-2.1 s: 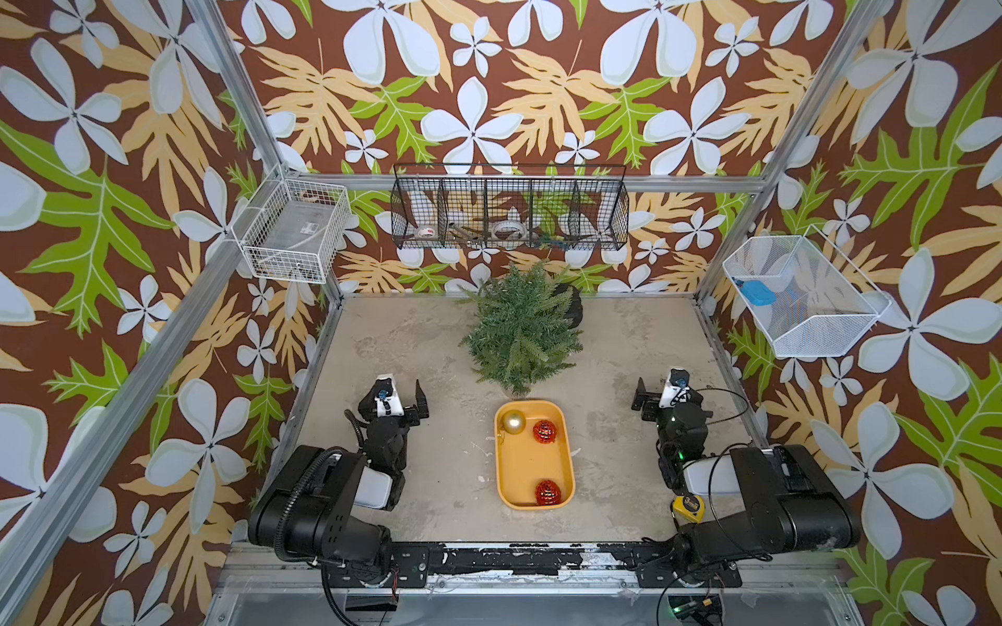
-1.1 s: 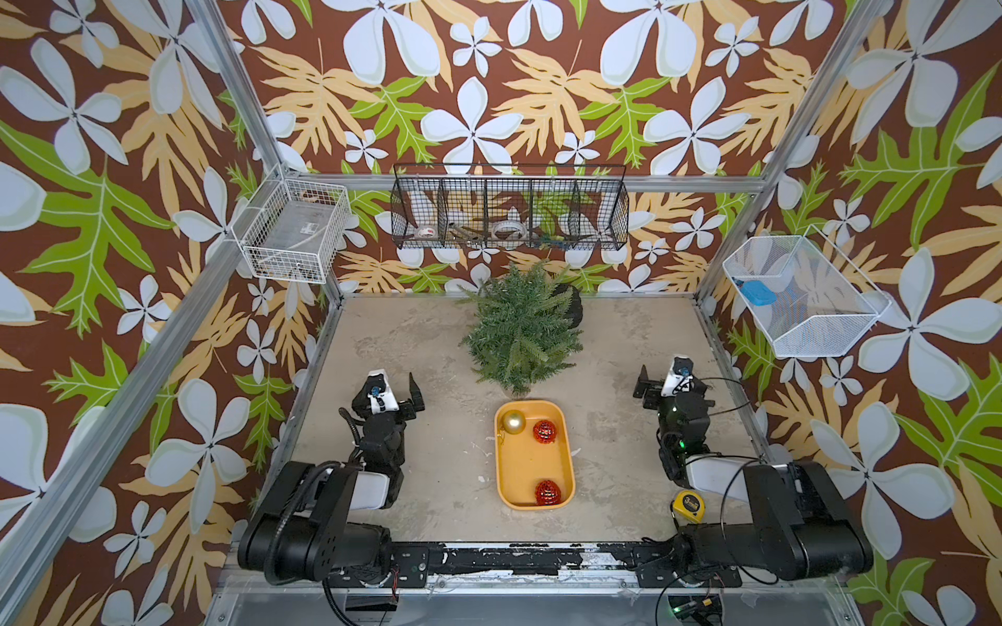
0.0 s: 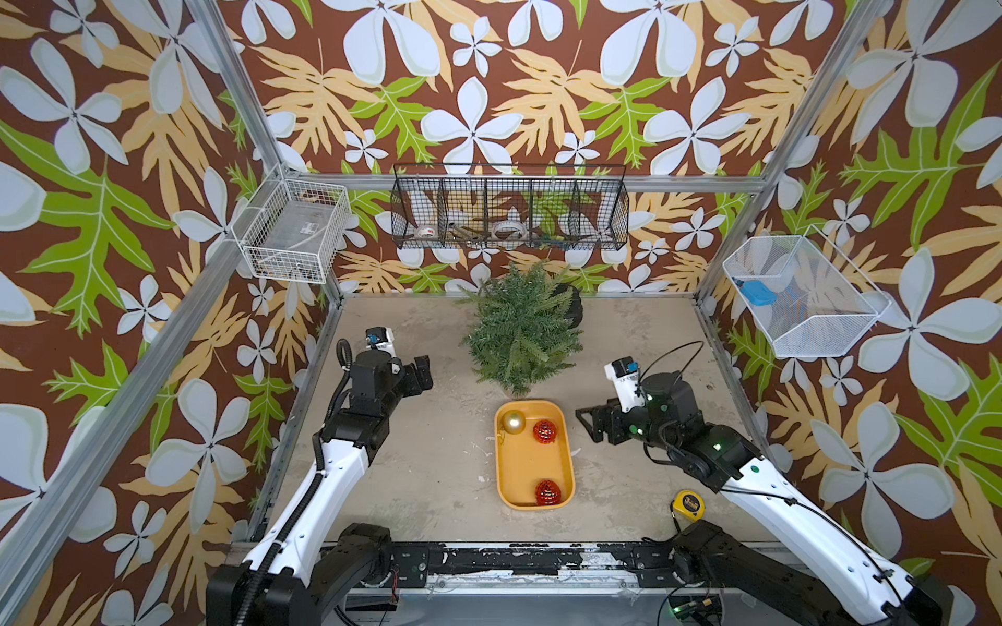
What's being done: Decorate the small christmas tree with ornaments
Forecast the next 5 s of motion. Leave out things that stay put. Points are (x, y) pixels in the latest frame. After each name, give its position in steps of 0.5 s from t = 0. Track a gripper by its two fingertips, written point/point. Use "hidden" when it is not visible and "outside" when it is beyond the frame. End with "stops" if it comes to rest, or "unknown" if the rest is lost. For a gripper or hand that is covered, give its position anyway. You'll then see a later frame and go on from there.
red patterned ball ornament: (548, 493) hidden hidden (554, 498) (554, 498) hidden hidden (554, 437) (553, 438) stops
gold ball ornament: (514, 421) (514, 421) (514, 421) (514, 434) (512, 441) (512, 441) (512, 441) (512, 441) (512, 441) hidden hidden
robot's left gripper: (391, 365)/(427, 358) (378, 367)/(417, 360) (379, 367)/(418, 360) (380, 367)/(418, 361) (381, 368)/(419, 362) (381, 368)/(419, 362) (392, 364)/(430, 362) (460, 383)/(487, 418) (507, 414)/(522, 465) (542, 420)/(558, 470) (545, 418)/(561, 461)
robot's right gripper: (576, 413)/(607, 403) (531, 497)/(560, 477) (537, 494)/(562, 478) (535, 498)/(556, 484) (534, 496)/(556, 482) (539, 503)/(557, 489) (534, 475)/(553, 463) (539, 433)/(557, 422) (538, 432)/(553, 423) (537, 438)/(550, 429) (538, 443)/(550, 433)

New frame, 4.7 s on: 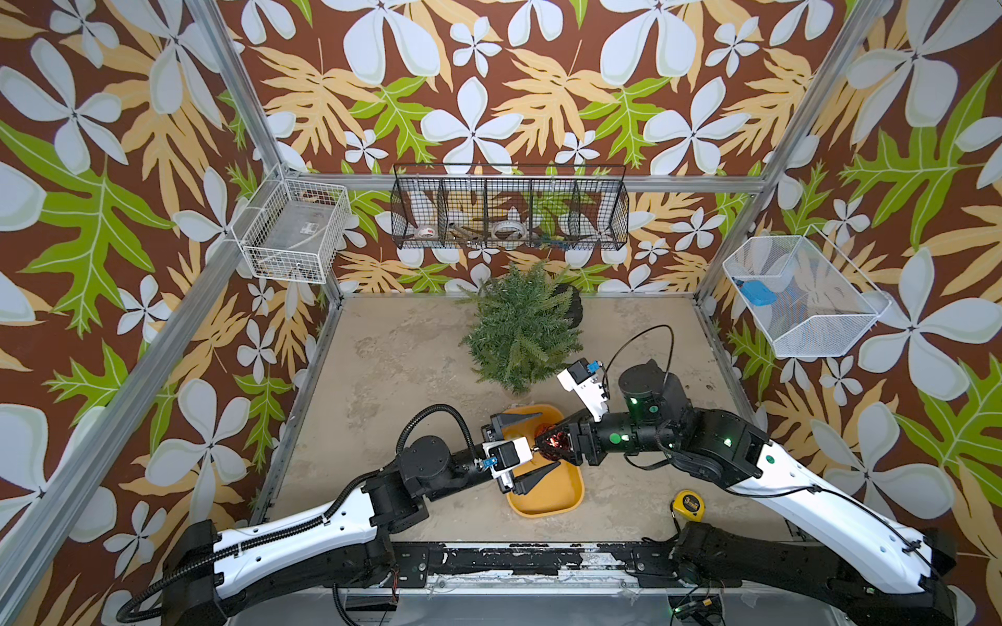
red patterned ball ornament: (554, 443) (556, 446) (554, 446) (539, 446) (548, 448) (548, 442) (550, 440) (561, 407) (587, 329) (593, 275) (574, 256)
robot's left gripper: (541, 415)/(558, 461) (549, 421)/(563, 462) (552, 426)/(562, 461) (535, 427)/(547, 467) (547, 426)/(557, 469) (548, 421)/(559, 463) (548, 418)/(560, 468) (512, 400)/(537, 454) (494, 359)/(533, 392) (497, 298)/(533, 328) (527, 258)/(551, 285)
robot's right gripper: (537, 441)/(549, 432) (539, 445)/(551, 435) (539, 447)/(554, 434) (554, 454)/(555, 433) (548, 455)/(543, 438) (546, 456)/(543, 441) (546, 453)/(544, 439) (552, 413)/(558, 402) (591, 323)/(599, 320) (588, 277)/(593, 271) (570, 254)/(572, 248)

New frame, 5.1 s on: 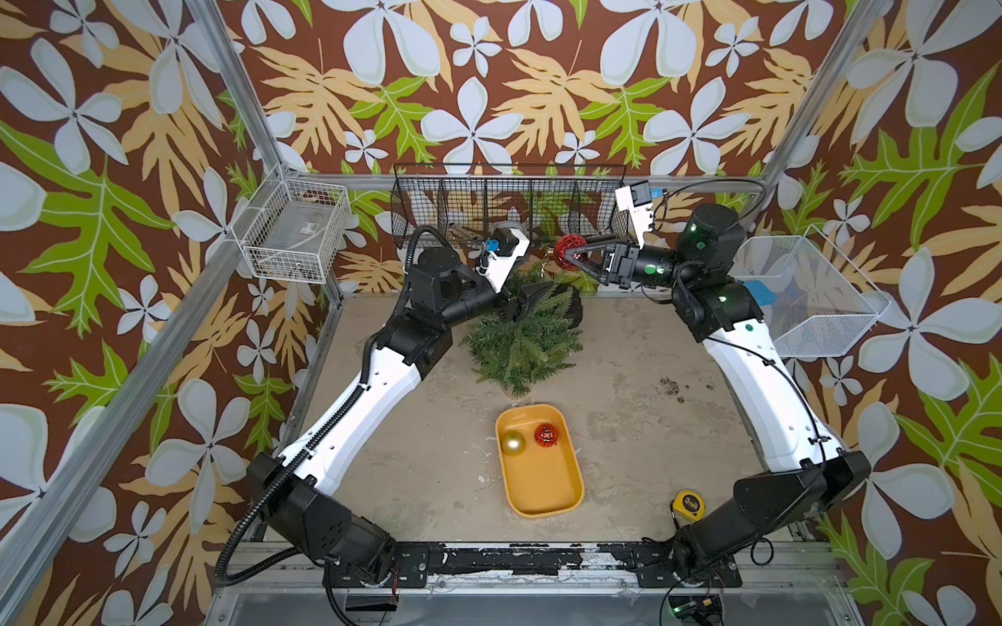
red patterned ball ornament: (570, 252) (567, 250) (565, 249) (565, 251) (564, 255) (562, 259) (562, 261) (560, 265) stops
robot's left gripper: (529, 257)/(551, 283) (536, 265)/(550, 283) (543, 270)/(548, 278) (542, 272)/(543, 273) (529, 274)/(530, 274) (531, 268)/(532, 269) (525, 264)/(526, 265) (525, 263)/(527, 264) (521, 274)/(522, 276) stops
robot's right gripper: (565, 253)/(568, 248) (559, 250)/(561, 245) (558, 252)/(560, 245) (559, 253)/(561, 247) (557, 258)/(561, 253) (555, 262)/(562, 257) (554, 265)/(563, 260) (552, 268)/(561, 263) stops

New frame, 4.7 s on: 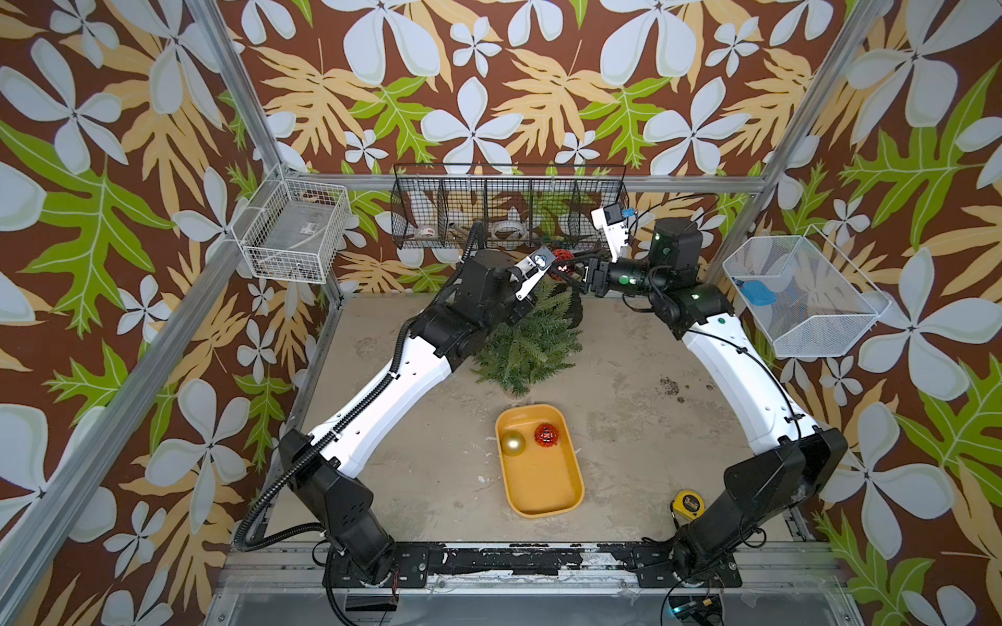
robot's left gripper: (523, 278)/(524, 279) (524, 279)/(525, 280) (523, 282)/(524, 283) (524, 285)/(525, 286) (524, 287)/(525, 288) (520, 284)/(521, 285) (514, 279)/(516, 281) (481, 304)/(487, 309) (469, 313)/(477, 319) stops

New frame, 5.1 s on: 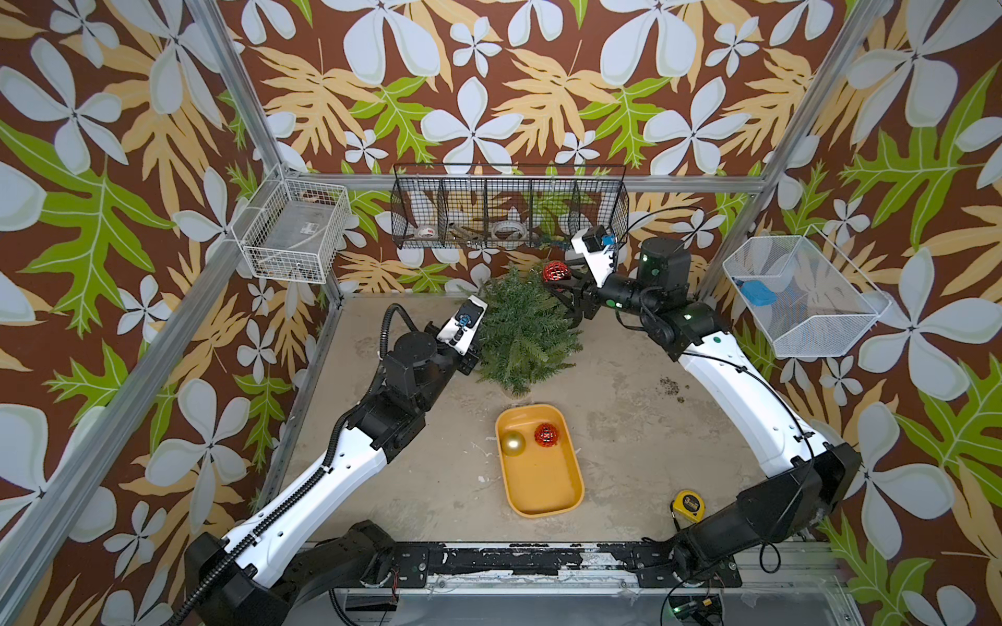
robot's right gripper: (545, 284)/(558, 267) (547, 288)/(560, 270) (543, 280)/(557, 262) (544, 285)/(557, 267) (545, 286)/(559, 268) (550, 290)/(564, 271) (547, 279)/(561, 261) (540, 273)/(553, 255) (532, 265)/(545, 247) (536, 275)/(549, 257) (538, 275)/(552, 257)

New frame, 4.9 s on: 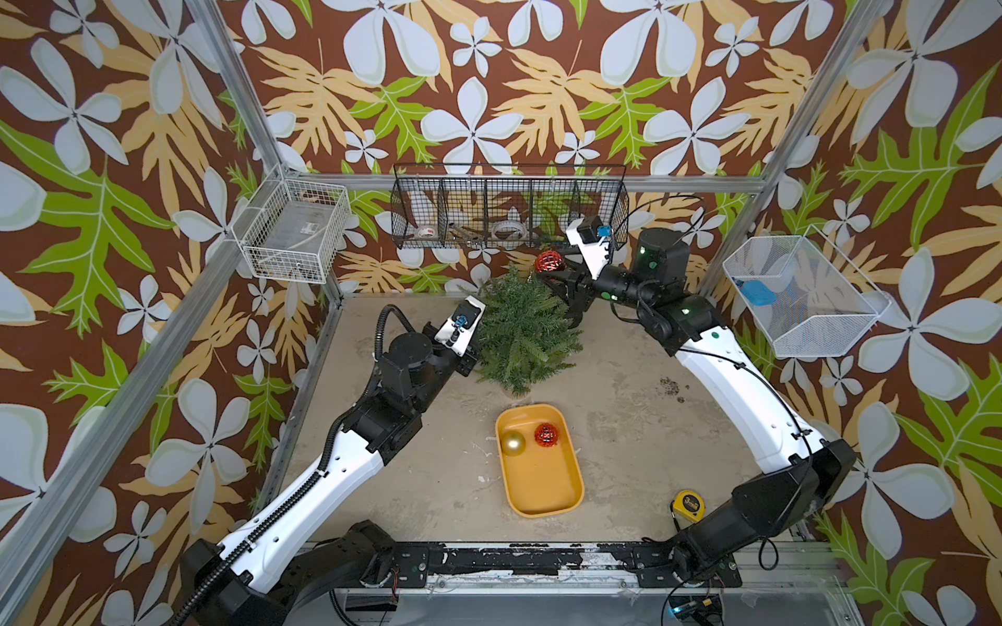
red patterned ball ornament: (549, 263) (551, 268) (553, 273) (555, 278) (557, 287) (555, 296) stops
robot's left gripper: (471, 313)/(478, 318) (470, 313)/(478, 318) (470, 313)/(478, 318) (470, 313)/(478, 318) (470, 313)/(477, 318) (470, 313)/(477, 318) (470, 312)/(478, 318) (465, 333)/(492, 350) (441, 376)/(481, 399) stops
robot's right gripper: (538, 275)/(552, 257) (540, 280)/(554, 261) (541, 287)/(555, 269) (546, 289)/(561, 270) (547, 299)/(561, 281) (545, 307)/(568, 278) (561, 301)/(589, 278) (590, 343)/(615, 331) (543, 453)/(561, 440) (512, 450)/(527, 433) (506, 453)/(523, 437)

